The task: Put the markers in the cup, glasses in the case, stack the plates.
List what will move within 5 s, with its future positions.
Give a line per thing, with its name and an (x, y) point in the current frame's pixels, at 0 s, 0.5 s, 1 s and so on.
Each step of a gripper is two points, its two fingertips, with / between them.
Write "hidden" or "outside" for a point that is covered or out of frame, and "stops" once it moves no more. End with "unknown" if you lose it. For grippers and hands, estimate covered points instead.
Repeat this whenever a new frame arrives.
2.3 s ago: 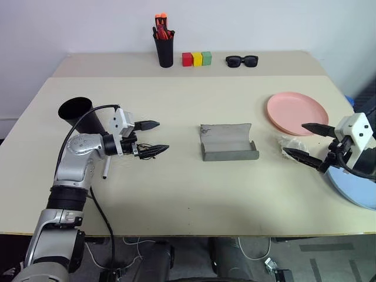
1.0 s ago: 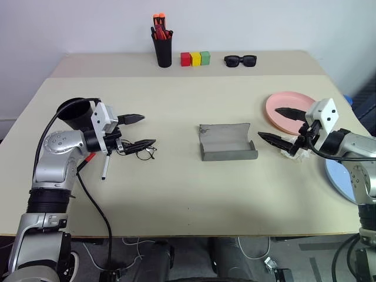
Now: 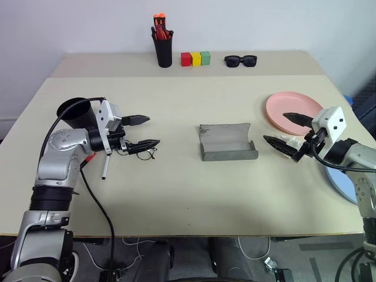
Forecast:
red and black marker: (76, 172) (76, 172) (76, 172) (72, 175) (71, 176) (71, 176) (75, 170) (82, 160) (89, 151) (90, 85) (59, 50)
left gripper: (150, 119)/(160, 141) (105, 136)/(122, 152) (63, 153)/(86, 163) (53, 165)/(70, 175) (59, 166)/(76, 177) (64, 178)/(74, 184) (70, 177)/(76, 181) (77, 166)/(81, 170) (84, 155)/(86, 159) (90, 95)/(93, 99) (65, 63)/(70, 67)
right gripper: (283, 115)/(263, 136) (263, 110)/(245, 132) (246, 109)/(230, 130) (250, 113)/(233, 134) (243, 125)/(233, 151) (240, 128)/(231, 156) (239, 128)/(230, 155) (239, 127)/(230, 154) (239, 126)/(229, 152) (241, 116)/(231, 142) (242, 111)/(232, 137)

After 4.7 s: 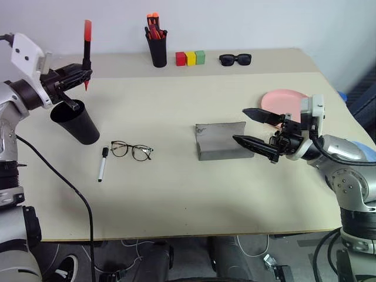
red and black marker: (87, 55) (41, 46) (49, 75) (59, 94) (77, 116) (79, 116) hidden (82, 115) stops
left gripper: (89, 68)/(92, 72) (50, 60)/(55, 63) (57, 86)/(62, 89) (57, 92)/(68, 96) (52, 85)/(79, 93) (98, 95)/(120, 103) (110, 123)/(130, 128) (102, 144)/(119, 150) (103, 155)/(116, 162) (112, 149)/(123, 156) (115, 145)/(123, 150)
right gripper: (242, 110)/(232, 136) (241, 112)/(231, 138) (242, 112)/(232, 138) (243, 113)/(232, 139) (243, 113)/(232, 139) (243, 115)/(234, 143) (239, 118)/(232, 147) (237, 118)/(229, 147) stops

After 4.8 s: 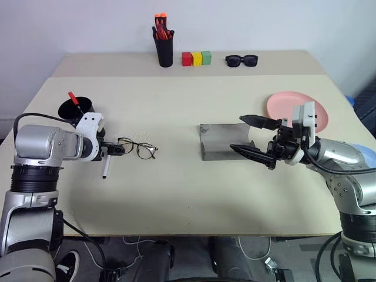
white marker with black cap: (107, 162) (108, 162) (108, 162) (107, 160) (108, 153) (113, 118) (91, 59) (63, 70) (60, 87) (68, 101) hidden
left gripper: (115, 145)/(125, 150) (115, 146)/(121, 150) (115, 148)/(117, 151) (115, 146)/(116, 150) (117, 137)/(118, 141) (120, 101)/(122, 104) (90, 40)/(95, 43) (59, 50)/(64, 53) (55, 69)/(60, 71) (54, 76)/(66, 79) (45, 75)/(78, 82)
right gripper: (239, 118)/(230, 145) (240, 116)/(230, 143) (241, 115)/(230, 141) (241, 112)/(229, 139) (238, 115)/(229, 144) (237, 118)/(230, 148) (244, 103)/(234, 132) (244, 99)/(235, 127) stops

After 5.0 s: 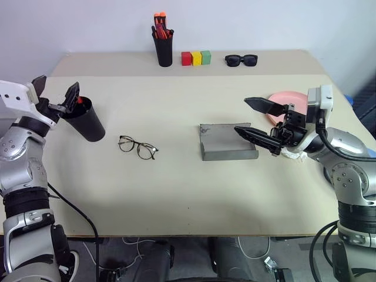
gray glasses case: (228, 142) (228, 142) (228, 142) (228, 142) (227, 141) (227, 140) (228, 140) (228, 140) (227, 140) (219, 135) (209, 142)
left gripper: (45, 75)/(78, 82) (90, 63)/(116, 76) (110, 80)/(132, 95) (125, 112)/(140, 130) (133, 124)/(145, 145) (133, 124)/(145, 146) (133, 124)/(145, 148) (134, 130)/(142, 160) (133, 132)/(142, 162) (133, 129)/(142, 158) (136, 129)/(145, 158)
right gripper: (244, 99)/(234, 127) (244, 99)/(234, 127) (243, 109)/(231, 136) (237, 126)/(231, 153) (234, 142)/(233, 155) (232, 151)/(231, 153) (228, 139)/(228, 153) (220, 136)/(223, 154) (224, 147)/(225, 157) (217, 144)/(215, 153) (207, 153)/(204, 161)

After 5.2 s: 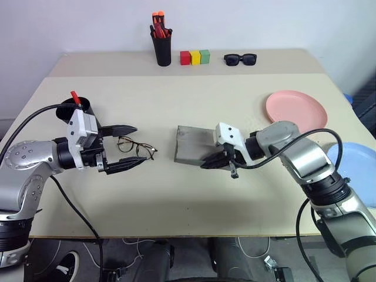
round-framed eyeglasses: (137, 147) (137, 147) (137, 147) (137, 147) (137, 148) (133, 149) (133, 149) (133, 149) (136, 142) (137, 140) (156, 127)
gray glasses case: (204, 149) (201, 158) (203, 161) stops
left gripper: (138, 129)/(147, 158) (141, 126)/(151, 156) (140, 127)/(151, 156) (128, 123)/(135, 150) (134, 118)/(131, 147) (134, 134)/(127, 159) (136, 139)/(124, 161) (142, 136)/(131, 157) (136, 139)/(133, 143) (137, 140)/(135, 144) (157, 127)/(156, 131)
right gripper: (203, 160)/(200, 167) (200, 170)/(198, 177) (198, 136)/(197, 159) (211, 107)/(206, 132) (222, 99)/(214, 124) (225, 102)/(216, 127) (224, 103)/(216, 129) (224, 102)/(216, 127) (224, 102)/(217, 127) (224, 103)/(216, 128) (231, 122)/(227, 152)

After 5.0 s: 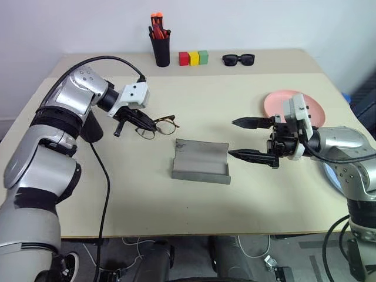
round-framed eyeglasses: (156, 127) (179, 143) (201, 159) (202, 161) (202, 162) (198, 168) (199, 168) stops
gray glasses case: (201, 162) (201, 162) (201, 162) (200, 163) (200, 163) (200, 163) (201, 167) (201, 170) stops
left gripper: (157, 127)/(156, 131) (180, 142)/(178, 146) (202, 157)/(200, 160) (205, 159)/(202, 163) (205, 161)/(203, 165) (200, 166)/(198, 170) (202, 164)/(198, 174) (204, 161)/(199, 177) (209, 138)/(206, 156) (205, 117)/(203, 132) (190, 125)/(189, 130)
right gripper: (231, 122)/(227, 152) (242, 125)/(235, 155) (248, 126)/(236, 155) (249, 127)/(237, 155) (247, 126)/(235, 154) (246, 126)/(235, 154) (245, 125)/(234, 153) (244, 125)/(232, 152) (242, 124)/(230, 152) (239, 128)/(229, 157) (235, 137)/(227, 167)

